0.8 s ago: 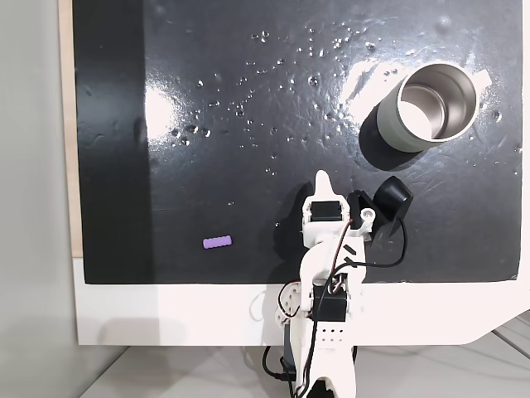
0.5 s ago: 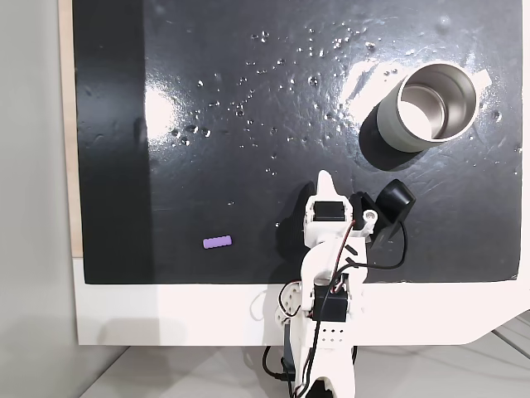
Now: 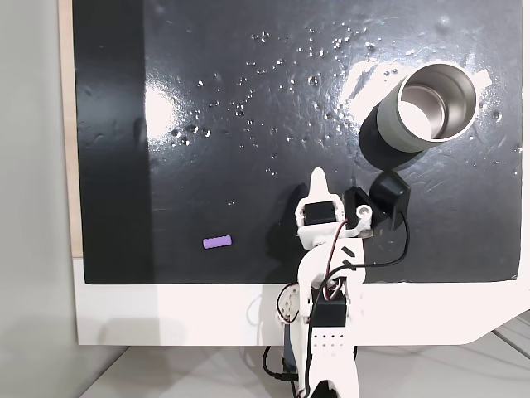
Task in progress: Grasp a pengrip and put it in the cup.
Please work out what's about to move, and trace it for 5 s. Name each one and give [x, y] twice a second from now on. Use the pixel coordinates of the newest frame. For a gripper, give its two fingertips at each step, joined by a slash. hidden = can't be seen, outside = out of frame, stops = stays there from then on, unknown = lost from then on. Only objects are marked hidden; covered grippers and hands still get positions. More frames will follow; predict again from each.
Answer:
gripper: [322, 170]/[322, 170] [269, 179]/[269, 179] [243, 201]/[231, 205] [240, 222]/[222, 237] [240, 221]/[224, 240] [230, 221]/[215, 242] [235, 227]/[222, 247] [224, 229]/[217, 241] [221, 229]/[219, 231] [233, 193]/[232, 194] [310, 139]/[308, 139]

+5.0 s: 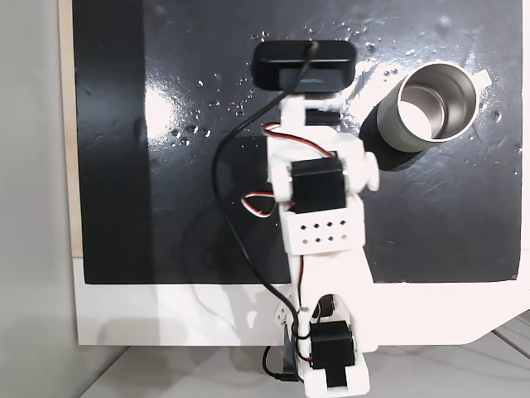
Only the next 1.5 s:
gripper: [310, 139]/[308, 139] [428, 96]/[426, 96] [450, 88]/[443, 85] [449, 88]/[412, 72]

